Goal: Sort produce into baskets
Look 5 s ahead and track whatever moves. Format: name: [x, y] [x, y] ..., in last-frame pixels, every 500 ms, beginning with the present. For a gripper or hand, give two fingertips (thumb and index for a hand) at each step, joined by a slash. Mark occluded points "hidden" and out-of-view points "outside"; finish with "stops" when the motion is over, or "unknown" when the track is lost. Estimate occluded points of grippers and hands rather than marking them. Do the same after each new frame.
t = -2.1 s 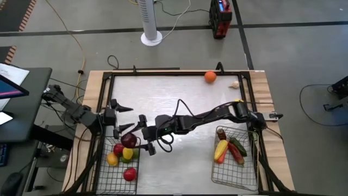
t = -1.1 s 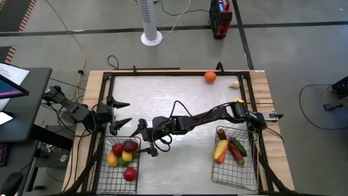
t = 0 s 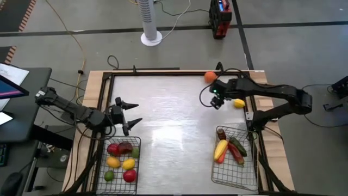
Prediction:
yellow lemon: [239, 103] [239, 103] [239, 103] [227, 101] [215, 99] [196, 106] [166, 126] [135, 146] [133, 149] [134, 155] [133, 159]
robot's left gripper: [139, 105]/[142, 118] [146, 106]/[149, 118] [147, 106]/[150, 118] [147, 106]/[150, 118] [148, 108]/[150, 121] [148, 110]/[150, 123] [142, 97]/[146, 110] [142, 97]/[144, 112] [143, 99]/[145, 113] stops
robot's right gripper: [214, 99]/[223, 90] [229, 108]/[238, 100] [235, 109]/[241, 99] [238, 108]/[243, 100] [228, 105]/[232, 99] [192, 105]/[195, 99] [159, 132]/[159, 124] [139, 150]/[137, 142] [137, 152]/[134, 141] [141, 145]/[138, 133] [149, 142]/[147, 130]

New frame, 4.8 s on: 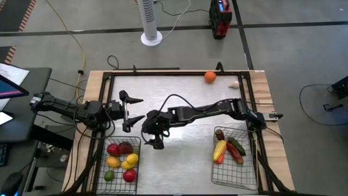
robot's right gripper: [145, 144]/[143, 132] [161, 133]/[161, 121] [185, 100]/[190, 90] [215, 91]/[224, 85] [228, 90]/[236, 84] [227, 89]/[237, 84] [227, 86]/[237, 82] [228, 90]/[237, 85] [211, 98]/[219, 92] [203, 93]/[210, 86] [179, 107]/[184, 99]

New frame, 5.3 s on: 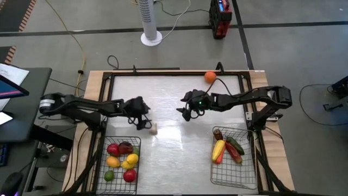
white garlic bulb: [154, 130] [160, 129] [162, 128] [163, 126] [163, 125] [171, 122] [190, 129] [210, 139] [222, 145] [228, 155] [229, 159]
robot's left gripper: [150, 109]/[152, 119] [158, 116]/[157, 127] [165, 124]/[162, 135] [167, 126]/[163, 136] [167, 122]/[165, 127] [173, 116]/[172, 123] [194, 127]/[192, 134] [215, 135]/[213, 142] [222, 140]/[219, 149] [217, 126]/[213, 137] [204, 95]/[205, 105]
robot's right gripper: [176, 109]/[181, 101] [175, 108]/[180, 100] [174, 109]/[178, 101] [174, 110]/[178, 101] [174, 110]/[178, 101] [181, 106]/[183, 96] [192, 97]/[194, 86] [201, 93]/[203, 81] [202, 93]/[204, 81] [202, 88]/[207, 79] [207, 81]/[215, 76]

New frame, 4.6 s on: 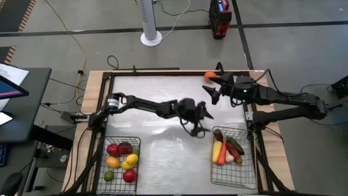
orange: [210, 77] [210, 77] [210, 77] [206, 77] [194, 82] [179, 95] [178, 101] [177, 106] stops
robot's left gripper: [214, 120]/[211, 131] [202, 91]/[205, 101] [194, 88]/[196, 97] [191, 88]/[194, 98] [185, 84]/[189, 93] [175, 86]/[179, 95] [175, 95]/[176, 105] [175, 101]/[174, 111] [175, 105]/[174, 116] [178, 105]/[175, 117] [178, 104]/[176, 116]
robot's right gripper: [202, 86]/[208, 78] [209, 80]/[218, 76] [206, 78]/[215, 75] [205, 76]/[214, 74] [193, 91]/[199, 86] [193, 97]/[198, 89] [188, 104]/[192, 96] [181, 109]/[184, 101] [179, 115]/[180, 106] [176, 114]/[177, 104] [176, 113]/[177, 103]

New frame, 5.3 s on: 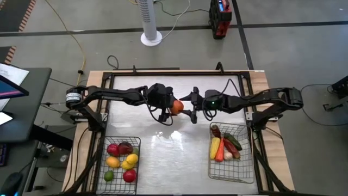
orange: [176, 107] [173, 107] [155, 128] [136, 142] [122, 144] [120, 151] [115, 173] stops
robot's left gripper: [179, 103]/[177, 114] [177, 103]/[175, 114] [162, 126]/[154, 136] [134, 145]/[128, 156] [118, 136]/[120, 150] [126, 136]/[124, 151] [139, 115]/[139, 132] [139, 104]/[140, 120] [131, 102]/[132, 118] [129, 104]/[128, 120] [133, 109]/[131, 125]
robot's right gripper: [178, 111]/[179, 100] [184, 104]/[185, 92] [185, 101]/[188, 91] [186, 102]/[189, 92] [186, 102]/[188, 92] [188, 99]/[191, 90] [194, 95]/[197, 86] [211, 91]/[213, 83] [220, 90]/[222, 82] [226, 89]/[230, 82] [224, 93]/[228, 85]

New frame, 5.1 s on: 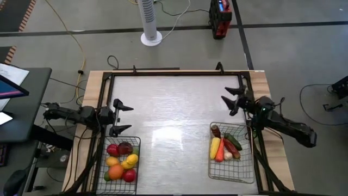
human hand: outside outside outside outside outside outside outside [1, 193]/[9, 183] [1, 189]/[10, 178] [1, 184]/[12, 172] [1, 183]/[14, 172]

